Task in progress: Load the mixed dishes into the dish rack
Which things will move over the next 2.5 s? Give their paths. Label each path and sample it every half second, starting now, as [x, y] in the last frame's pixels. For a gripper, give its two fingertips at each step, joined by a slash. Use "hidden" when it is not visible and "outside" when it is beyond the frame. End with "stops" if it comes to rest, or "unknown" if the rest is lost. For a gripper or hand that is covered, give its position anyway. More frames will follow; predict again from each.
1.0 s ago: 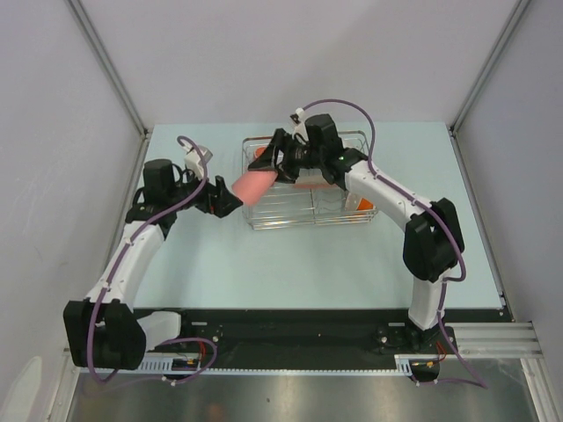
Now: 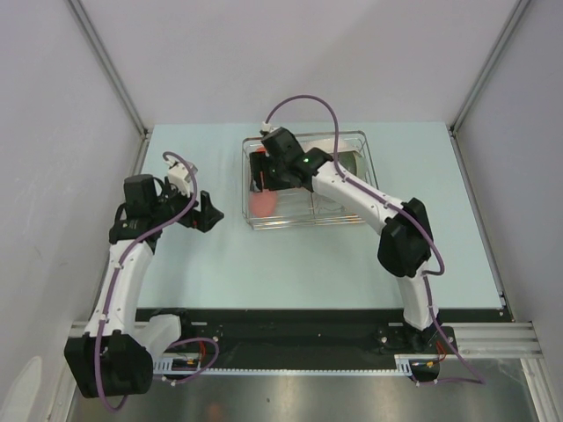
robot's right gripper: [254, 188]/[274, 185] [257, 197]/[277, 192] [253, 200]/[272, 193] [251, 199]/[271, 192] [255, 207]/[281, 196] [244, 189]/[274, 176]

